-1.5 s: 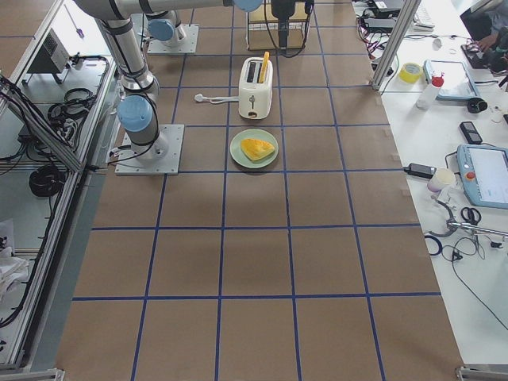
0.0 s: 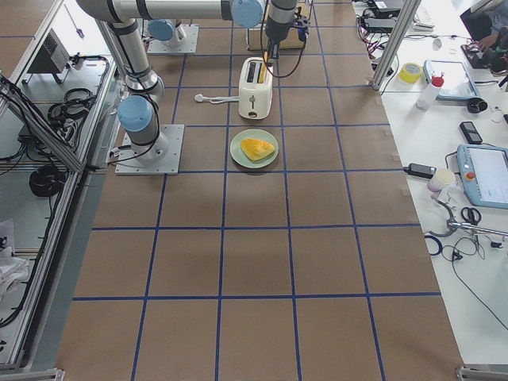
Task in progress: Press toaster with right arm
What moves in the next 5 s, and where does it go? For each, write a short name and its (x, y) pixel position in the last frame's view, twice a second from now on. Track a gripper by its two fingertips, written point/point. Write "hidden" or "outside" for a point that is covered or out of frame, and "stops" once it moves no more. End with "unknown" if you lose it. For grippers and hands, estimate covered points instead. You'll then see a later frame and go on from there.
black robot gripper: (270, 63)/(272, 63) (263, 77)/(265, 77) (256, 92)/(258, 92) (252, 101)/(254, 101) (252, 103)/(254, 103) (252, 104)/(254, 104) (252, 106)/(254, 106) (252, 108)/(254, 108) (252, 109)/(255, 109) (258, 109)/(261, 109) (265, 109)/(267, 109)

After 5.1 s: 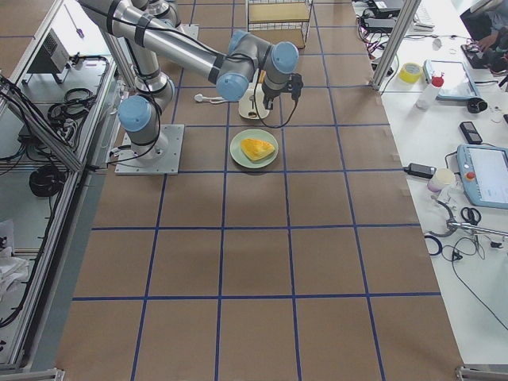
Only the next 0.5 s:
black robot gripper: (266, 109)/(268, 109) (279, 82)/(281, 82)

